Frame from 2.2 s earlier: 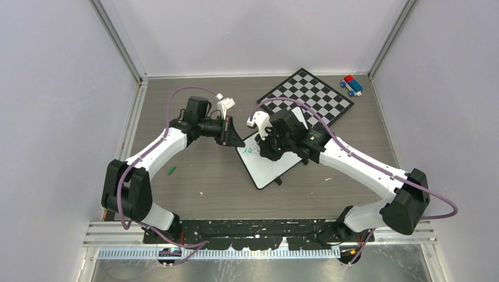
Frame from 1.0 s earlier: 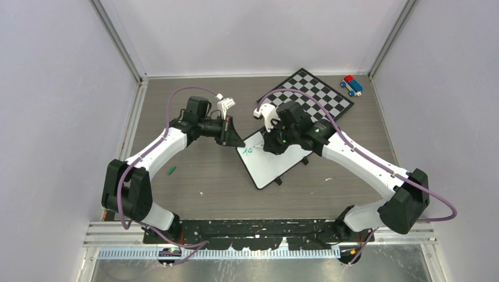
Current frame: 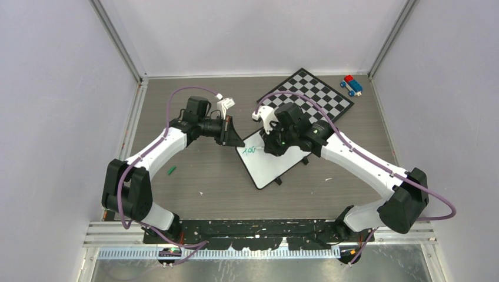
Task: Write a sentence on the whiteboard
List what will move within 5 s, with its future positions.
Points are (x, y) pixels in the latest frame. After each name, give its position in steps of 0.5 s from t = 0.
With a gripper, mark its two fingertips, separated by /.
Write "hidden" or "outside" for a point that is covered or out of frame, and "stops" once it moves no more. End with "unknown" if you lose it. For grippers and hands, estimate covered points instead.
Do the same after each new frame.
robot's right gripper: (267, 149)/(268, 148) (265, 139)/(267, 138) (267, 148)/(269, 146) (270, 147)/(271, 145) (269, 145)/(271, 143) (269, 146)/(270, 145) (271, 148)/(272, 147) (271, 144)/(273, 143) stops

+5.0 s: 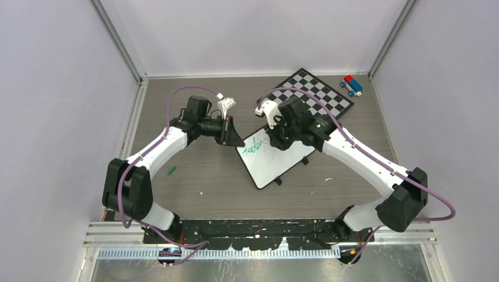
white marker with green ink: (271, 141) (273, 141) (274, 138) (273, 138) (274, 142) (272, 147) (279, 137) stops

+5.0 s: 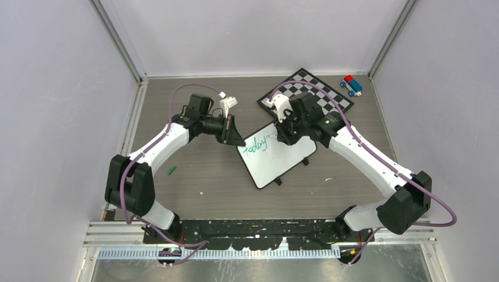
white marker with green ink: (279, 136) (281, 140) (281, 143) (282, 143) (285, 140) (289, 135) (292, 132) (292, 129) (290, 129) (289, 134) (291, 140)
robot's right gripper: (279, 139)/(280, 137) (281, 143)/(282, 141) (282, 145)/(283, 143) (277, 149)/(278, 148) (282, 144)/(283, 142) (290, 137)/(291, 137) (292, 135)/(294, 134) (292, 131)/(294, 130) (290, 131)/(292, 130) (290, 137)/(291, 136) (290, 145)/(292, 144)

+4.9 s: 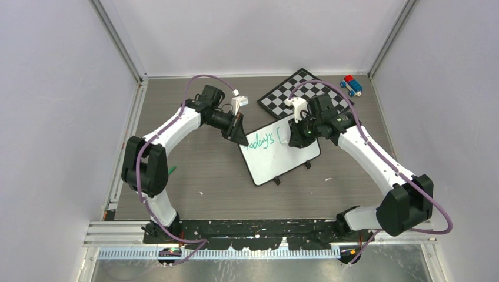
white marker with green ink: (292, 142) (289, 134) (289, 135) (292, 134) (293, 133) (294, 134) (297, 134) (296, 131) (298, 136) (299, 134) (299, 131)
robot's right gripper: (291, 144)/(292, 143) (288, 137)/(289, 135) (288, 137)/(289, 136) (292, 137)/(293, 136) (293, 135)/(294, 134) (294, 135)/(295, 134) (296, 138)/(298, 137) (296, 132)/(298, 131) (297, 138)/(299, 137) (299, 127)/(300, 126) (299, 132)/(300, 131)

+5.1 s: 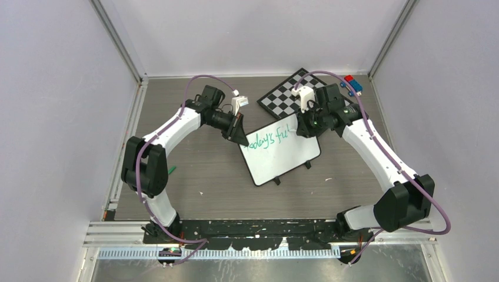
white marker with green ink: (299, 131) (300, 129) (301, 128) (302, 126) (303, 125) (289, 147) (276, 160) (270, 163) (266, 164) (264, 164) (264, 168)
robot's right gripper: (299, 133)/(300, 132) (301, 133)/(302, 132) (300, 126)/(301, 125) (302, 137)/(303, 136) (302, 127)/(304, 126) (288, 147)/(290, 146) (277, 162)/(278, 160) (271, 165)/(272, 163) (266, 166)/(267, 165) (265, 167)/(266, 165) (265, 171)/(266, 169)

